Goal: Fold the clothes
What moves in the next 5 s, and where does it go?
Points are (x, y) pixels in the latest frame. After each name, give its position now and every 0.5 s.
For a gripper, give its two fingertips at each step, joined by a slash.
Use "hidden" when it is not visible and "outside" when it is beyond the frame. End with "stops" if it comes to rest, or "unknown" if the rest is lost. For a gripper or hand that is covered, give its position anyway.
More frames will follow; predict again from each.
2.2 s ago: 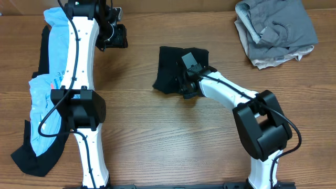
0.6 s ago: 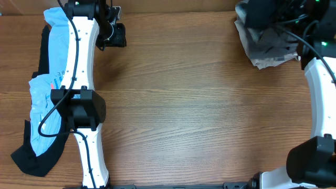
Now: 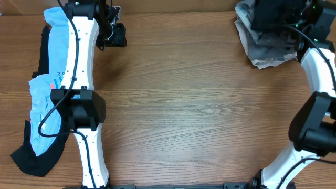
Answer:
folded black garment: (273, 12) (278, 15) (278, 19) (278, 24) stops
robot's right gripper: (283, 11)/(285, 13) (290, 11)/(306, 26) outside (268, 20)/(284, 25) outside outside (283, 27)/(322, 34) (283, 78)/(322, 80) (254, 97)/(285, 96) (245, 104)/(273, 104) (245, 106)/(271, 106)

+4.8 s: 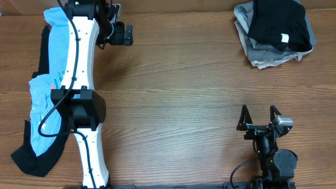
robot's left gripper: (107, 42)/(131, 41) (107, 42)/(131, 41) (106, 43)/(131, 42) (83, 65)/(115, 66) (91, 84)/(121, 88) (101, 103)/(128, 108) (99, 108)/(126, 113) stops

